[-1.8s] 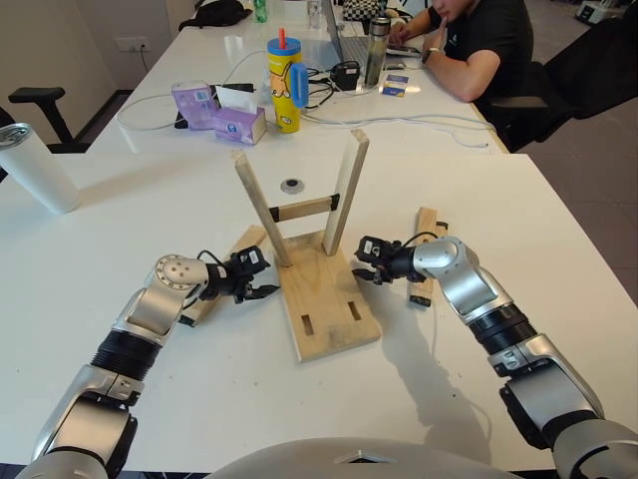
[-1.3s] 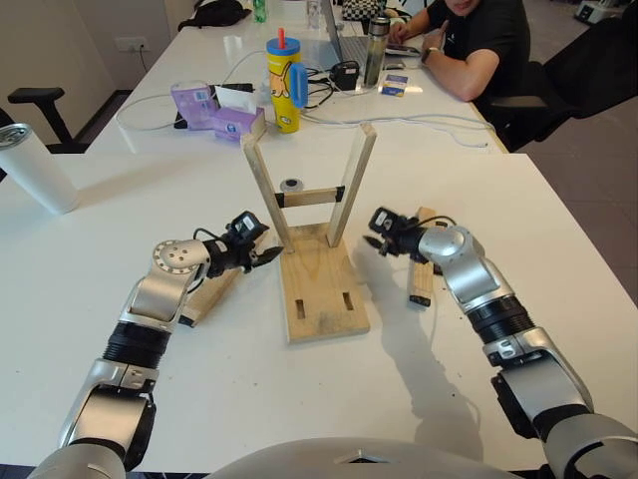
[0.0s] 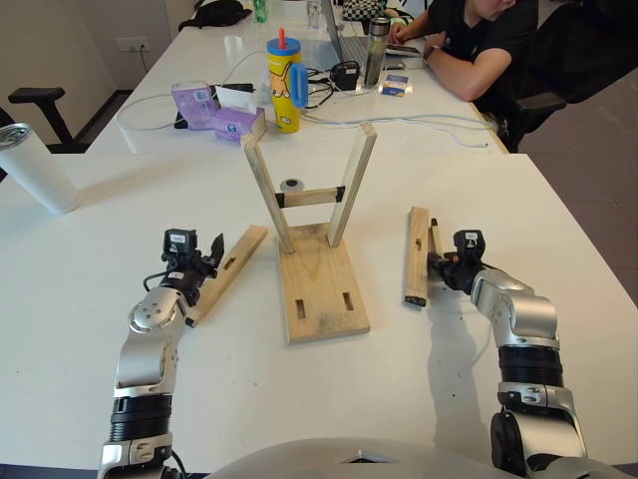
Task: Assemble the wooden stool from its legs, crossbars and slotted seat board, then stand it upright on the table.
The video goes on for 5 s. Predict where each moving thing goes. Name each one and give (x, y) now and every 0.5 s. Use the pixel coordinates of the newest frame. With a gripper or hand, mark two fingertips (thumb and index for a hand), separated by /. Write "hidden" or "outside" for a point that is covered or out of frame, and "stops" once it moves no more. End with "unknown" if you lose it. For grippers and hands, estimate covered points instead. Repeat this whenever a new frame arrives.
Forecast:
short wooden crossbar with black ends: (437, 246) (442, 246) (452, 168) (396, 145) (327, 187) (314, 209) (307, 212) (283, 223) (216, 242) stops
left gripper: (193, 235)/(222, 233) (195, 234)/(224, 232) (218, 209)/(239, 204) (266, 178)/(279, 172) (301, 157)/(311, 153) (303, 154)/(312, 149) (296, 166)/(302, 162) (272, 182)/(279, 181) (206, 207)/(216, 213) stops
right gripper: (432, 258)/(447, 253) (439, 258)/(449, 254) (446, 182)/(461, 181) (391, 165)/(406, 165) (328, 210)/(340, 207) (315, 231)/(327, 227) (324, 208)/(335, 205) (354, 167)/(362, 164) (390, 183)/(398, 184) (386, 186)/(394, 186) (383, 187)/(391, 187)
hand on the right: (439, 37)/(430, 38) (439, 37)/(430, 38) (439, 37)/(430, 38) (439, 37)/(430, 38) (439, 37)/(436, 34) (441, 36)/(446, 29) (440, 36)/(443, 30) (439, 36)/(437, 33) (439, 38)/(429, 39) stops

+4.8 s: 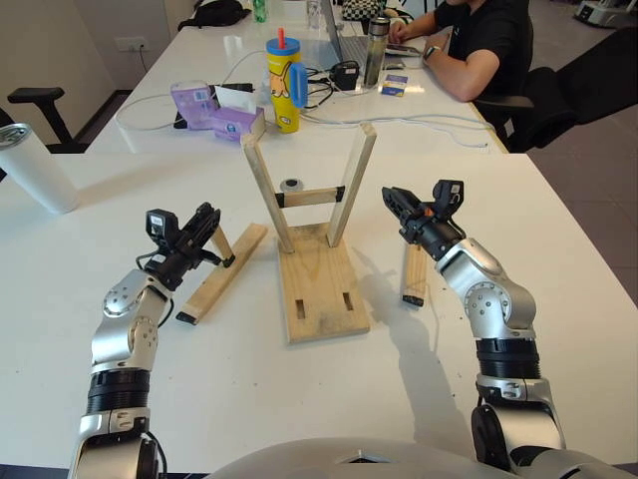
left gripper: (210, 204)/(220, 210) (207, 204)/(217, 210) (212, 205)/(221, 211) (216, 207)/(226, 213) (216, 205)/(226, 212) (218, 206)/(227, 213) (220, 212)/(230, 219) (221, 215)/(230, 222) (211, 225)/(220, 229) (212, 256)/(229, 257) (196, 178)/(217, 184)
hand on the right: (439, 38)/(429, 39) (439, 38)/(429, 39) (439, 38)/(429, 39) (438, 38)/(428, 39) (423, 35)/(413, 39) (413, 34)/(403, 39) stops

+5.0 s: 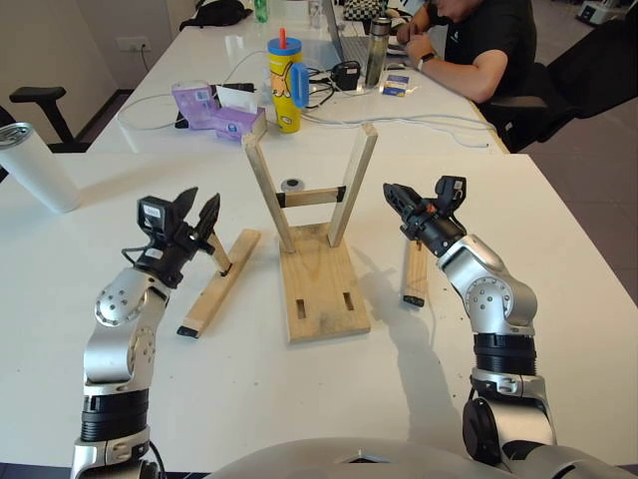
slotted wooden stool leg: (220, 282) (220, 282) (227, 284) (258, 292) (277, 296) (278, 295) (280, 295) (262, 287) (232, 274) (216, 270) (213, 269)
short wooden crossbar with black ends: (214, 249) (214, 249) (217, 255) (230, 280) (238, 296) (240, 297) (242, 298) (225, 289) (195, 274) (181, 268) (179, 267)
left gripper: (197, 187)/(218, 193) (188, 101)/(207, 104) (230, 188)/(237, 189) (242, 222)/(247, 224) (253, 250)/(257, 253) (265, 272)/(271, 275) (277, 295)/(284, 298) (263, 294)/(269, 297) (231, 279)/(237, 281) (219, 248)/(225, 251) (205, 260)/(222, 263)

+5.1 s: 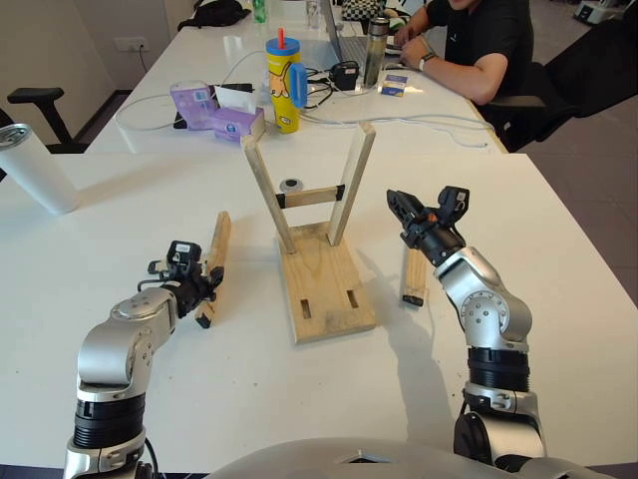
wooden stool seat with two legs and a crossbar attached: (316, 246) (316, 246) (316, 246) (316, 246) (316, 246) (316, 246) (316, 246) (316, 246) (316, 246) (316, 221) (312, 199)
slotted wooden stool leg: (213, 269) (180, 173) (146, 77) (195, 50) (247, 57) (267, 66) (279, 76) (314, 57) (365, 18) (373, 44) (384, 158)
short wooden crossbar with black ends: (179, 267) (124, 162) (69, 57) (151, 10) (210, 11) (228, 19) (240, 26) hidden hidden (357, 6) (345, 154)
clear tea bottle with metal lid: (376, 53) (376, 53) (376, 53) (376, 53) (376, 53) (384, 41) (395, 26) hidden hidden hidden (449, 28)
left gripper: (202, 264)/(222, 267) (164, 186)/(188, 193) (125, 107)/(153, 119) (168, 62)/(192, 86) (215, 68)/(233, 97) (233, 79)/(249, 109) (246, 90)/(261, 120) (275, 154)/(288, 183) (316, 255)/(326, 279) (307, 279)/(317, 297) (304, 246)/(317, 260)
right gripper: (387, 191)/(395, 191) (383, 140)/(391, 138) (379, 89)/(387, 86) (324, 24)/(337, 59) (297, 2)/(306, 44) (299, 9)/(308, 43) (305, 20)/(316, 47) (346, 15)/(358, 33) (412, 0)/(424, 8) (416, 0)/(427, 14) (390, 120)/(401, 124)
hand on the left: (405, 39)/(398, 45) (405, 39)/(398, 45) (405, 39)/(398, 45) (405, 39)/(398, 45) outside outside outside outside outside outside (449, 3)/(459, 1)
hand on the right: (412, 39)/(402, 47) (412, 39)/(402, 47) (412, 39)/(402, 47) (412, 39)/(402, 47) (414, 40)/(403, 47) (410, 26)/(399, 31) (405, 10)/(393, 11) outside outside outside (454, 12)/(441, 12)

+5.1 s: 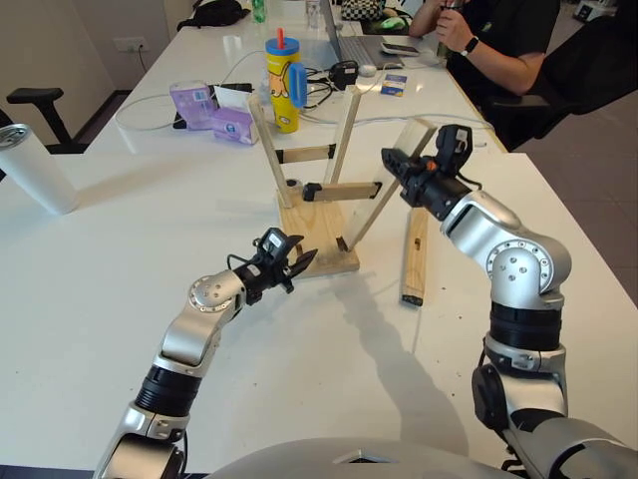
slotted wooden stool leg: (387, 186) (398, 190) (413, 156) (399, 176) (393, 186) (388, 194) stops
short wooden crossbar with black ends: (342, 191) (354, 188) (366, 161) (357, 185) (352, 196) (349, 204) stops
clear tea bottle with metal lid: (449, 28) (450, 33) (447, 43) (448, 47) (459, 33) (473, 15) (480, 6) (483, 2) (482, 3) (476, 7) (466, 8)
left gripper: (304, 237)/(318, 249) (273, 239)/(288, 249) (267, 239)/(282, 249) (258, 234)/(274, 240) (254, 230)/(270, 236) (251, 226)/(268, 232) (250, 224)/(267, 230) (250, 224)/(267, 230) (251, 223)/(268, 229) stops
right gripper: (383, 150)/(395, 152) (399, 155)/(411, 157) (412, 118)/(425, 122) (395, 142)/(408, 144) (390, 141)/(406, 142) (387, 134)/(408, 133) (398, 157)/(421, 156) (419, 201)/(441, 201) (410, 237)/(435, 234) (409, 249)/(431, 244) (420, 223)/(442, 217)
hand on the left: (449, 3)/(459, 1) (453, 6)/(465, 3) (453, 17)/(466, 19) (456, 21)/(468, 21) outside outside outside outside outside outside outside
hand on the right: (454, 12)/(441, 12) (454, 19)/(441, 19) (454, 31)/(438, 31) (454, 33)/(441, 33) (465, 22)/(454, 21) (477, 8)/(469, 6) outside outside outside (487, 2)/(478, 0) (478, 2)/(469, 0)

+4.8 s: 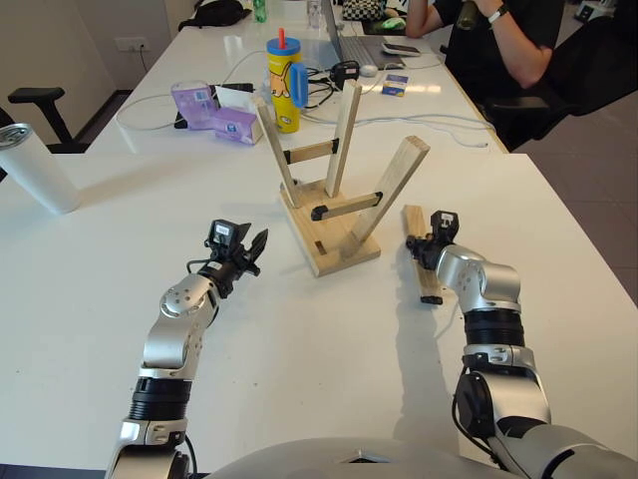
slotted wooden stool leg: (422, 253) (423, 253) (423, 253) (426, 253) (427, 254) (429, 254) (429, 254) (432, 254) (438, 219) (444, 184) (367, 110)
clear tea bottle with metal lid: (470, 9) (462, 7) (459, 2) (459, 2) (457, 11) (456, 21) (452, 23) (452, 23) (432, 24) (413, 25) (380, 52)
left gripper: (251, 223)/(268, 229) (247, 214)/(264, 219) (247, 214)/(264, 219) (249, 215)/(266, 220) (248, 214)/(265, 219) (247, 213)/(264, 218) (247, 213)/(264, 218) (247, 213)/(264, 218) (247, 212)/(264, 217) (247, 212)/(264, 216) (258, 111)/(273, 108)
right gripper: (410, 247)/(432, 242) (437, 186)/(459, 180) (412, 235)/(438, 229) (413, 249)/(437, 243) (413, 243)/(438, 237) (413, 237)/(440, 231) (417, 247)/(441, 242) (418, 246)/(441, 242) (425, 213)/(448, 209) (433, 180)/(456, 177) (350, 117)/(381, 94)
hand on the right: (480, 2)/(472, 0) (475, 2)/(466, 0) outside outside outside (459, 4)/(445, 3) (454, 6)/(440, 5) (454, 6)/(440, 5) (439, 5)/(424, 5) (424, 5)/(409, 5) (409, 24)/(396, 33)

